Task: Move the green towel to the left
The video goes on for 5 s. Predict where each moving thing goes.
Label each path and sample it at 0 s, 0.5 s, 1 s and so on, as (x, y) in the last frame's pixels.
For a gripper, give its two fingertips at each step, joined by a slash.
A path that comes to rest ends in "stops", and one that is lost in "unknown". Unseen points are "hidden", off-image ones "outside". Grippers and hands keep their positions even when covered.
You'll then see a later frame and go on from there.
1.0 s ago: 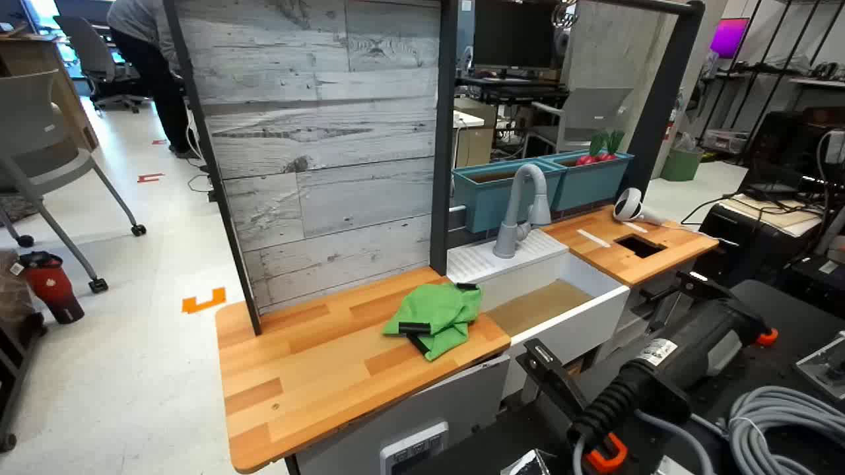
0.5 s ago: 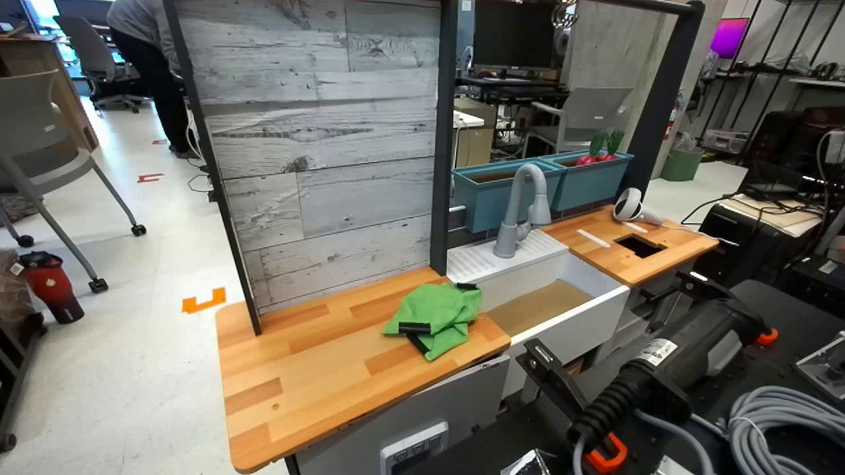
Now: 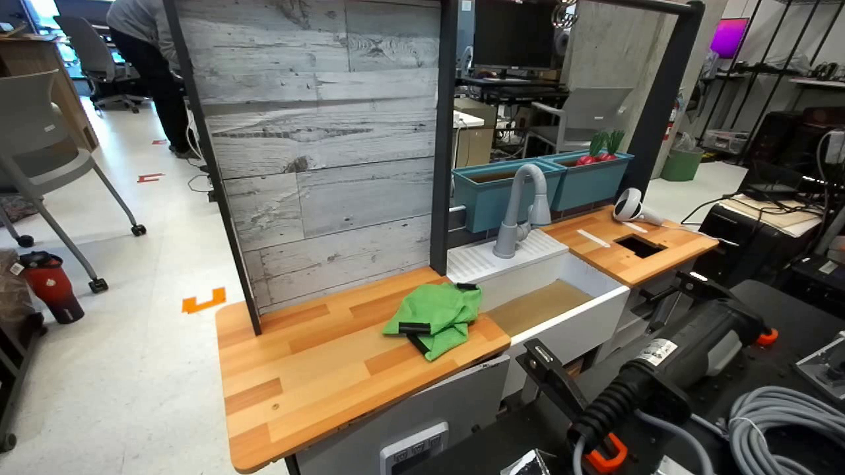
green towel: (434, 318) (434, 318) (434, 318) (434, 318) (433, 318) (431, 317) (433, 314) (433, 307) (427, 283) (396, 301) (378, 329)
gripper: outside (557, 119)/(499, 126) (555, 209)/(503, 219) (541, 261)/(493, 272) (526, 281)/(481, 294) (500, 285)/(461, 296) (483, 294)/(470, 298) (469, 287)/(469, 287) (452, 244)/(452, 244) (417, 225)/(417, 225) (381, 282)/(381, 282)

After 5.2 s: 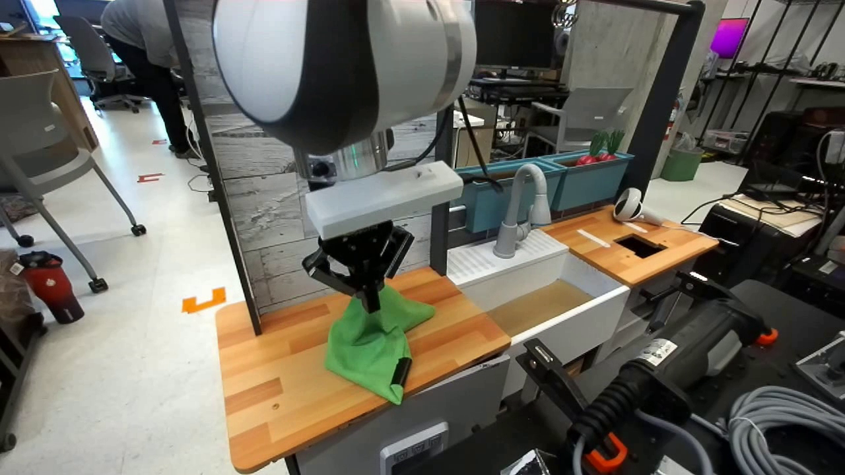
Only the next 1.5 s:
gripper: (373, 305)/(373, 305) (341, 322)/(340, 322) (338, 318)/(316, 330) (349, 291)/(294, 319)

